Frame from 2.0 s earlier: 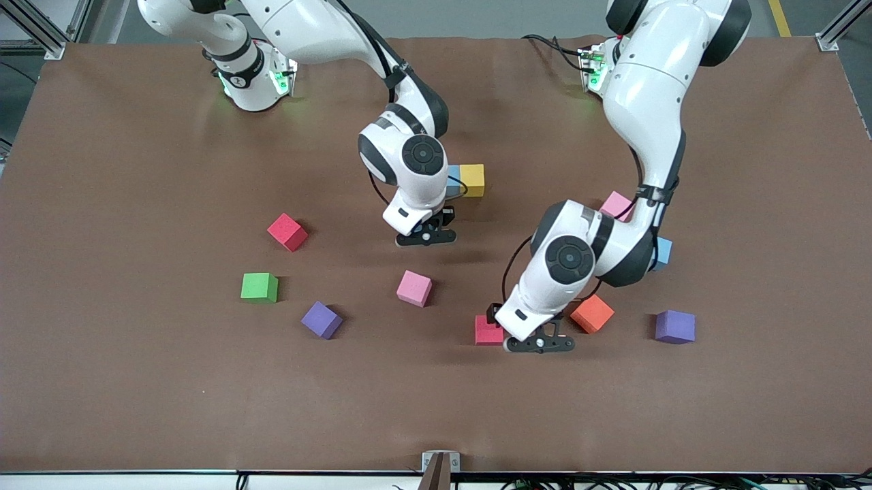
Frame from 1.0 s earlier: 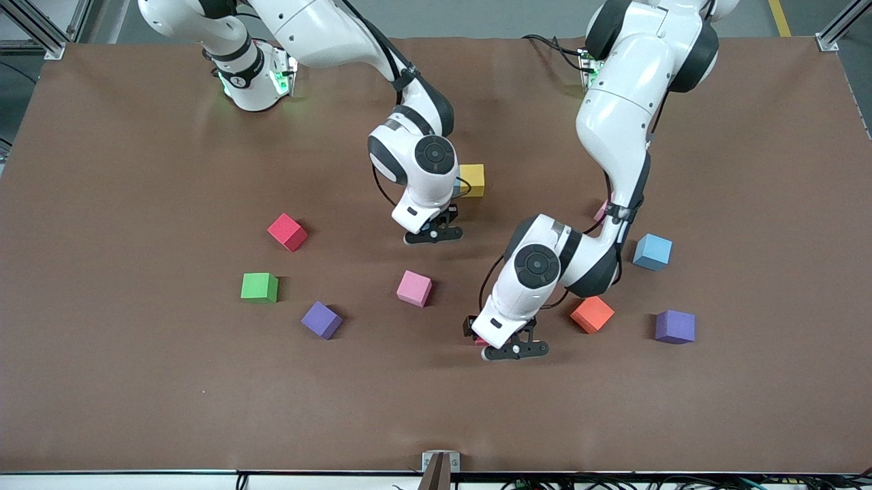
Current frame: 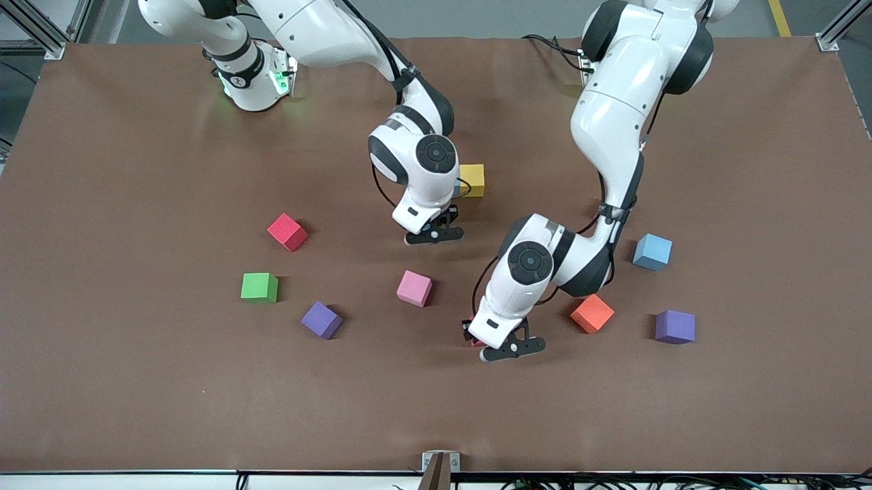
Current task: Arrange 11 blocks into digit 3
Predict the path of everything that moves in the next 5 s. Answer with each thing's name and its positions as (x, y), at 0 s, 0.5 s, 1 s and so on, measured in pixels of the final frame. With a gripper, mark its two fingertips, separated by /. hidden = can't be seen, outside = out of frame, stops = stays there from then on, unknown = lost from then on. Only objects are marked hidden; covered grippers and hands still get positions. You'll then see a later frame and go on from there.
red block: (489, 331) (497, 316) (532, 289) (513, 272) (499, 256) (488, 242) (471, 231) (464, 238) stops
robot's left gripper: (475, 340)/(496, 336) (495, 325)/(515, 316) (537, 302)/(551, 287) (522, 285)/(526, 266) (512, 265)/(509, 246) (503, 249)/(496, 231) (485, 236)/(478, 218) (476, 244)/(470, 226) (469, 242)/(464, 225) (465, 239)/(460, 221) (471, 242)/(466, 225)
robot's right gripper: (416, 229)/(434, 227) (415, 229)/(434, 227) (416, 229)/(433, 228) (407, 229)/(441, 226) (404, 231)/(439, 227) (380, 247)/(418, 247) (336, 264)/(376, 270) (298, 277)/(335, 292) (351, 271)/(371, 304) (380, 270)/(411, 289) (386, 285)/(421, 296)

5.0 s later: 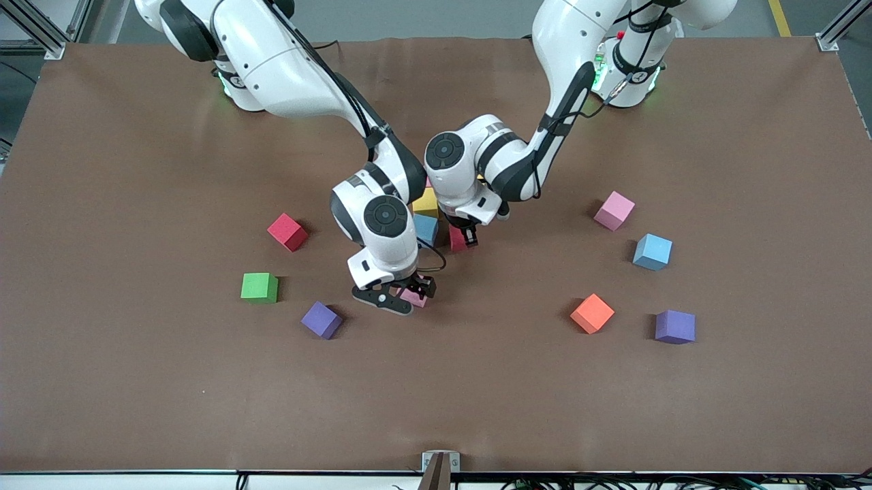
red block: (459, 237) (466, 240) (473, 246) (491, 263) (504, 270) (512, 275) (516, 281) stops
pink block: (414, 289) (417, 287) (421, 282) (421, 282) (419, 282) (412, 279) (416, 276) (421, 268) (421, 261) (420, 256) (424, 252)
robot's left gripper: (471, 242)/(466, 225) (478, 245)/(472, 228) (486, 252)/(480, 233) (504, 270)/(500, 250) (515, 278)/(514, 258) (525, 284)/(523, 263) (528, 290)/(527, 270) (526, 293)/(525, 273) stops
robot's right gripper: (386, 285)/(421, 296) (396, 284)/(430, 295) (403, 282)/(432, 291) (401, 279)/(435, 291) (400, 278)/(433, 290) (396, 277)/(418, 285) (402, 274)/(424, 280) (406, 271)/(428, 272) (405, 265)/(427, 265) (403, 260)/(425, 260) (409, 255)/(431, 256)

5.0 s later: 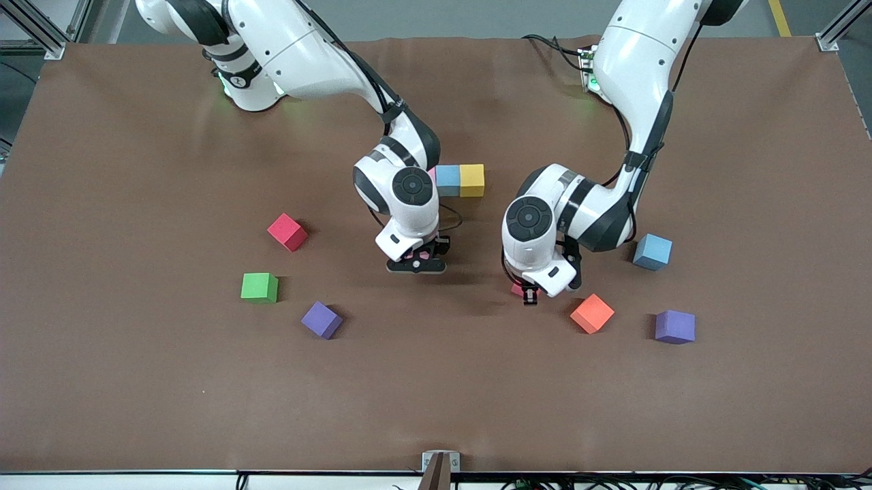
robot's left gripper: (530, 298)/(528, 272) (528, 302)/(528, 274) (547, 321)/(552, 283) (568, 327)/(581, 289) (571, 326)/(588, 290) (572, 325)/(588, 288) (566, 321)/(580, 284) (553, 313)/(564, 276) (536, 301)/(547, 266) (529, 293)/(539, 260) (511, 287)/(515, 266)
robot's right gripper: (409, 255)/(431, 256) (412, 256)/(434, 257) (415, 255)/(437, 254) (416, 254)/(438, 253) (414, 254)/(436, 254) (408, 255)/(442, 254) (389, 261)/(427, 264) (278, 270)/(319, 284) (160, 258)/(207, 267) (97, 244)/(149, 250) (70, 228)/(126, 235)

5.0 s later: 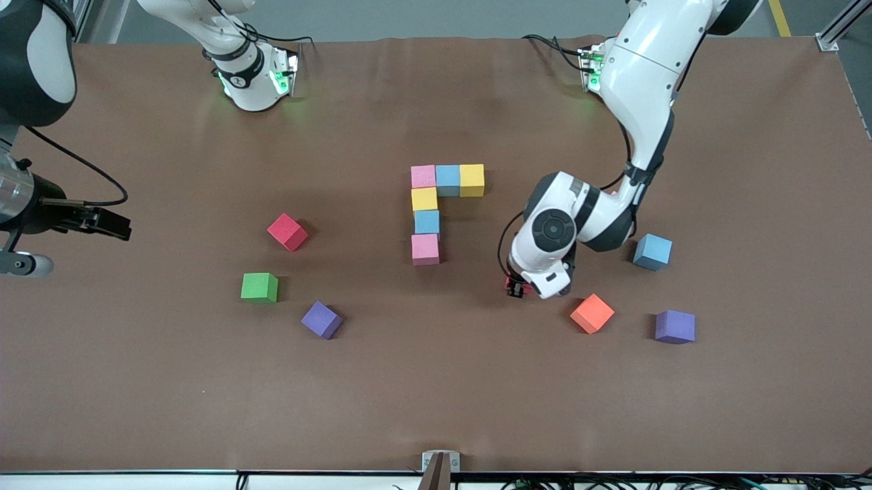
red block: (519, 282) (504, 274) (474, 256) (461, 248) (460, 244) (458, 237) (455, 229) stops
robot's left gripper: (511, 287)/(515, 266) (496, 282)/(497, 260) (465, 266)/(463, 246) (452, 256)/(450, 237) (452, 251)/(450, 232) (449, 245)/(446, 227) (446, 236)/(443, 218) (447, 235)/(444, 216) (444, 232)/(442, 214) (444, 234)/(441, 212) (443, 241)/(440, 208)
robot's right gripper: (70, 228)/(126, 235) (78, 226)/(134, 232) (85, 221)/(141, 226) (82, 215)/(137, 220) (85, 217)/(140, 222) stops

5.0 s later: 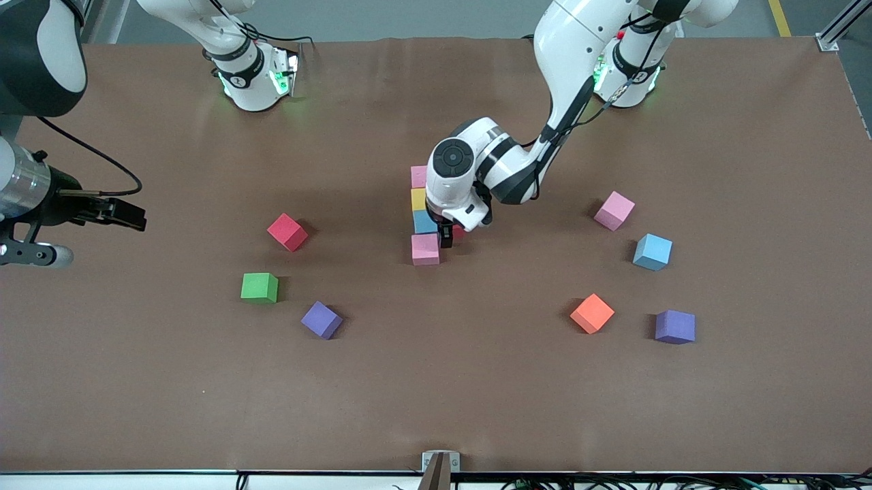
robot's left gripper: (443, 241)/(440, 208) (458, 229)/(460, 192) (539, 275)/(549, 236) (596, 310)/(610, 274) (596, 331)/(612, 298) (589, 337)/(605, 305) (588, 337)/(604, 305) (589, 338)/(605, 307) (595, 336)/(614, 305) (589, 330)/(608, 301) (582, 321)/(591, 300)
robot's right gripper: (87, 220)/(142, 225) (88, 221)/(143, 226) (84, 217)/(139, 223) (76, 206)/(130, 211) (63, 191)/(117, 195) (49, 160)/(105, 164) (46, 147)/(103, 151) (51, 146)/(107, 149) (77, 208)/(129, 211) (108, 238)/(156, 242) (147, 226)/(188, 239)

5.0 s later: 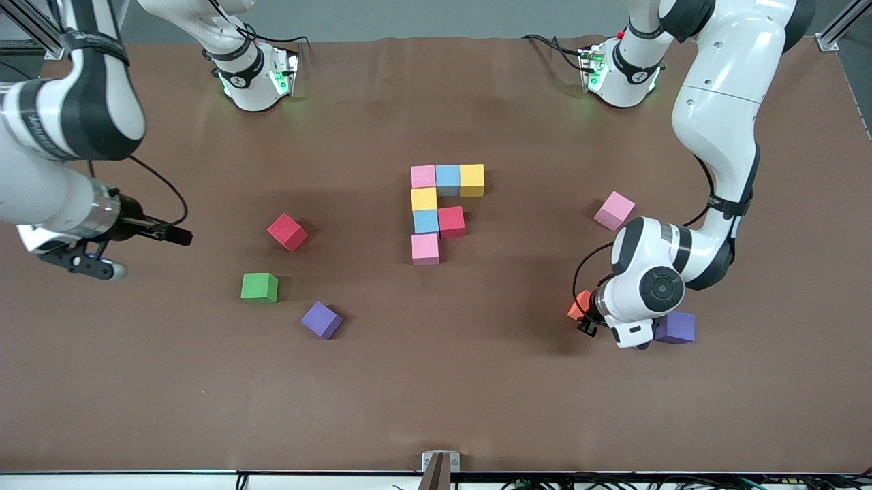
orange block: (585, 308) (551, 289) (517, 251) (488, 226) (484, 222) (481, 222) stops
red block: (287, 231) (287, 231) (287, 231) (287, 231) (285, 231) (289, 238) (326, 253) (362, 278) (404, 275) (426, 279) (426, 279)
robot's left gripper: (582, 321)/(592, 300) (551, 303)/(553, 279) (518, 262)/(516, 240) (489, 237)/(485, 216) (486, 233)/(483, 212) (484, 234)/(480, 213) (476, 231)/(474, 210) (473, 234)/(471, 213) (473, 234)/(471, 214) (475, 240)/(472, 208) (479, 241)/(476, 208)
robot's right gripper: (147, 226)/(188, 239) (216, 212)/(249, 229) (258, 218)/(286, 234) (272, 222)/(299, 237) (276, 228)/(295, 238) (280, 233)/(297, 245) (317, 247)/(336, 259) (352, 276)/(376, 278) (394, 279)/(418, 274) (413, 281)/(435, 276) (413, 281)/(435, 277)

